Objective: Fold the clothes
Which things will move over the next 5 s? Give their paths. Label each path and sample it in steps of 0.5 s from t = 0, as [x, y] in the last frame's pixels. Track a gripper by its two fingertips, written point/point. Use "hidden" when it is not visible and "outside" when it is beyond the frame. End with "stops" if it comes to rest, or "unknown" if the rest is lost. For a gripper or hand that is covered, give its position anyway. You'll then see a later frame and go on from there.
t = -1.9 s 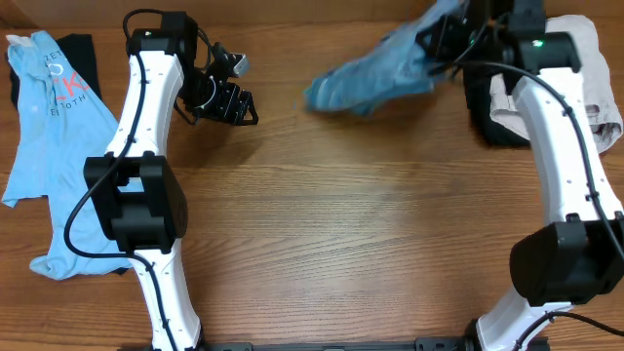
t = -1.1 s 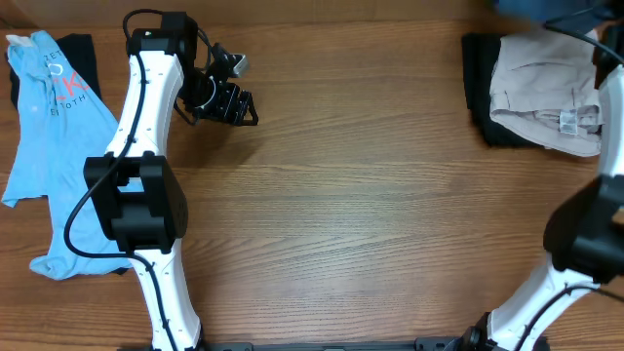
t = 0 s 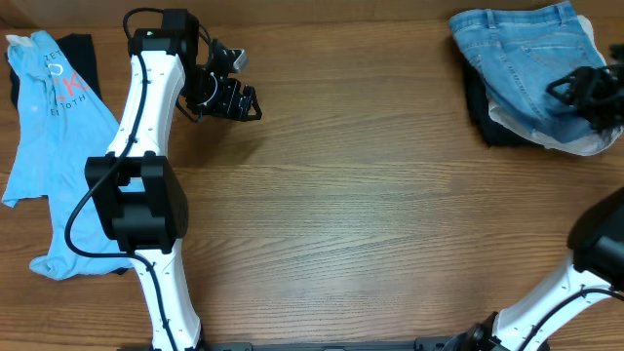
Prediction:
folded blue denim shorts: [530, 71] [510, 79] [513, 84] [520, 81] [537, 75] [544, 81] stops
robot's left gripper: [230, 111]/[260, 114] [230, 109]/[260, 113] [230, 104]/[261, 109] [229, 103]/[261, 107] [229, 106]/[261, 109] [229, 106]/[261, 109] [224, 101]/[258, 105] [216, 101]/[255, 106] stops
robot's right gripper: [545, 89]/[567, 102] [497, 139]/[504, 143] [564, 59]/[604, 80] [560, 77]/[581, 85] outside [601, 42]/outside [562, 33]/[566, 35] [523, 38]/[560, 55] [453, 38]/[498, 52] [292, 102]/[338, 104] [288, 63]/[338, 49]

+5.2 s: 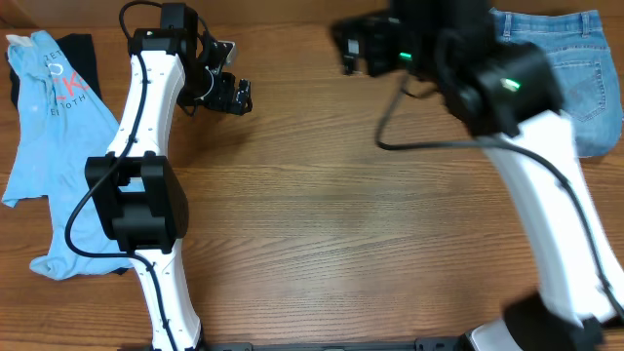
robot's left gripper: [211, 101]/[250, 107] [211, 101]/[250, 107] [211, 101]/[250, 107] [211, 101]/[250, 107] [211, 101]/[250, 107] [197, 8]/[252, 30] [172, 148]/[228, 165] [168, 192]/[224, 203] [172, 200]/[226, 211] stops
robot's right gripper: [338, 33]/[396, 18] [425, 133]/[478, 124] [427, 199]/[475, 188] [431, 203]/[479, 194] stops

